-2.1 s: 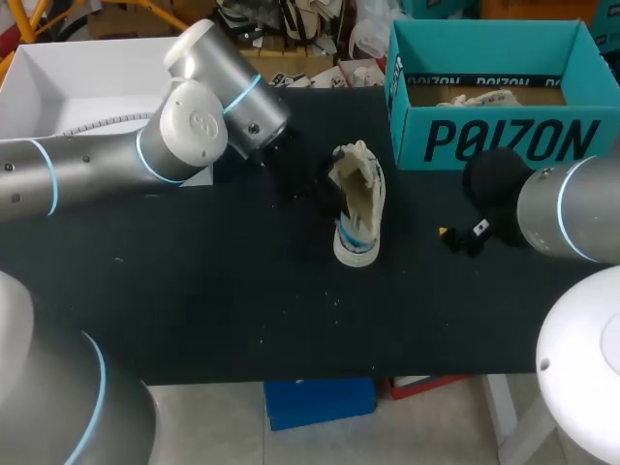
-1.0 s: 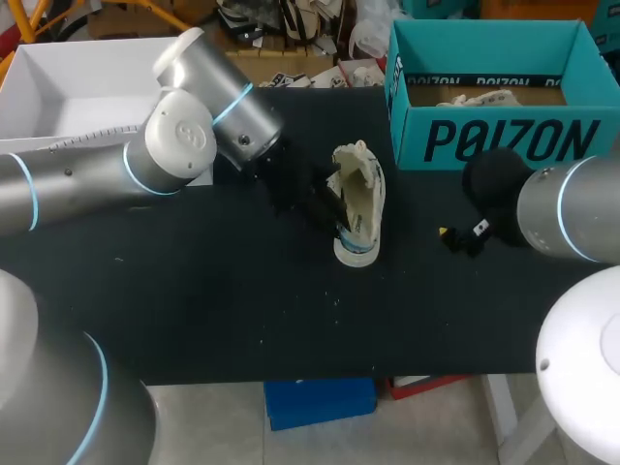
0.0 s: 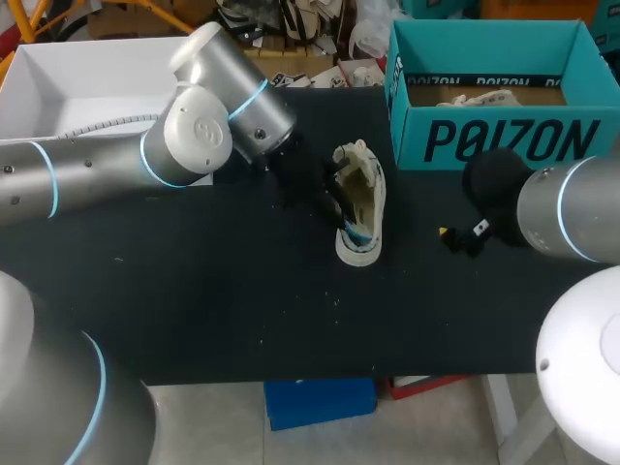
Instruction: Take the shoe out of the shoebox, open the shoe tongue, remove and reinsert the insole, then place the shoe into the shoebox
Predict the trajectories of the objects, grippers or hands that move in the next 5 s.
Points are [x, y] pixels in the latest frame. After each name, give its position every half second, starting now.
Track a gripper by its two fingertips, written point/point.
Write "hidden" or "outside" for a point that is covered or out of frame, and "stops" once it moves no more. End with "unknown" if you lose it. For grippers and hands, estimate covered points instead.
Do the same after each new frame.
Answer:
robot's left gripper: [357, 223]/[351, 227] [352, 205]/[329, 219] [344, 221]/[343, 221] [353, 232]/[353, 232] [357, 233]/[357, 233] [354, 213]/[354, 213] [331, 199]/[316, 213] [336, 188]/[305, 227] [320, 163]/[299, 209] [306, 138]/[300, 175] [316, 129]/[316, 131]

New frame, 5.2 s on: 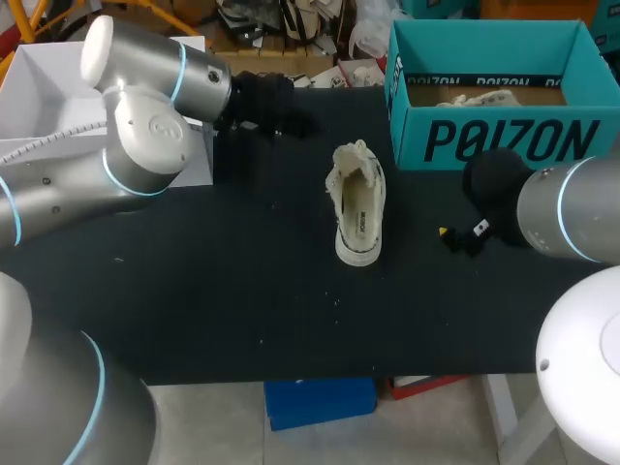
robot's left gripper: [325, 129]/[325, 130] [349, 138]/[349, 138] [358, 157]/[358, 157] [347, 168]/[347, 168] [347, 175]/[347, 175] [361, 197]/[361, 197] [345, 183]/[345, 183] [325, 150]/[320, 163] [312, 137]/[304, 175] [291, 144]/[281, 183] [291, 144]/[281, 183]

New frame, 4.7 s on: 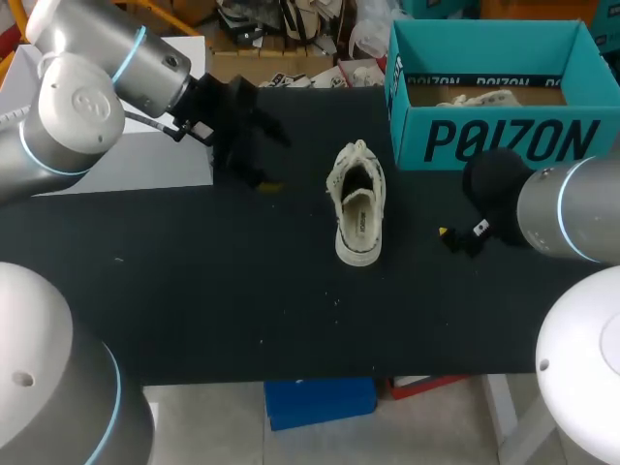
robot's right gripper: [445, 232]/[487, 196] [445, 232]/[487, 196] [445, 232]/[487, 196] [445, 232]/[487, 196] [445, 232]/[487, 196] [445, 232]/[487, 196] [445, 232]/[487, 196] [433, 208]/[471, 169] [398, 189]/[433, 153] [391, 188]/[426, 154] [369, 173]/[414, 157]

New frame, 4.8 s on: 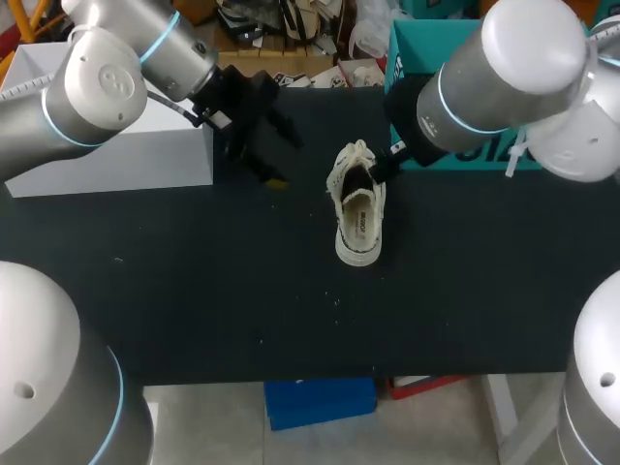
white canvas sneaker: [357, 202] [357, 202] [357, 202] [357, 202] [357, 202] [357, 202] [361, 202] [365, 202] [379, 193] [399, 158] [452, 107]
white insole with blue underside: [359, 209] [359, 209] [359, 209] [359, 209] [359, 209] [359, 209] [363, 209] [368, 209] [383, 201] [403, 167] [459, 115]
robot's right gripper: [377, 176]/[420, 152] [354, 171]/[399, 160] [357, 178]/[403, 172] [365, 182]/[410, 176] [374, 192]/[418, 185] [376, 196]/[419, 189] [371, 200]/[414, 193] [383, 197]/[394, 195] [391, 181]/[392, 181] [412, 146]/[413, 145] [465, 86]/[466, 86]

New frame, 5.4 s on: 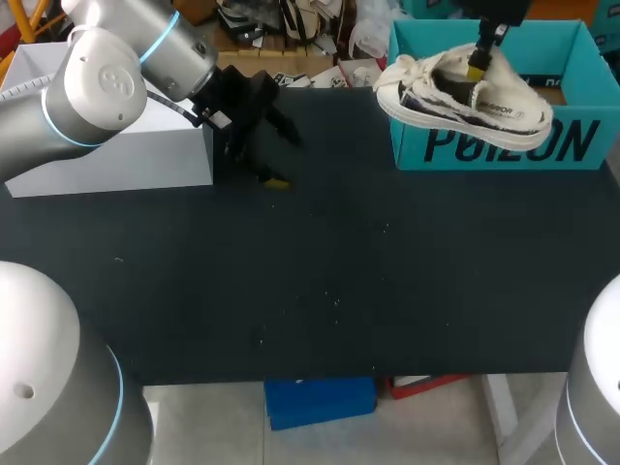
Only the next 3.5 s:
white canvas sneaker: [464, 99] [477, 85] [511, 53] [510, 34] [499, 41] [494, 52] [489, 70] [484, 83]
white insole with blue underside: [473, 104] [485, 92] [520, 56] [517, 37] [506, 43] [501, 55] [495, 72] [490, 86]
robot's right gripper: [471, 80]/[472, 79] [480, 69]/[481, 68] [512, 34]/[512, 34] [511, 15]/[510, 14] [498, 21]/[498, 20] [495, 37]/[494, 36] [489, 51]/[488, 50] [491, 62]/[489, 55]

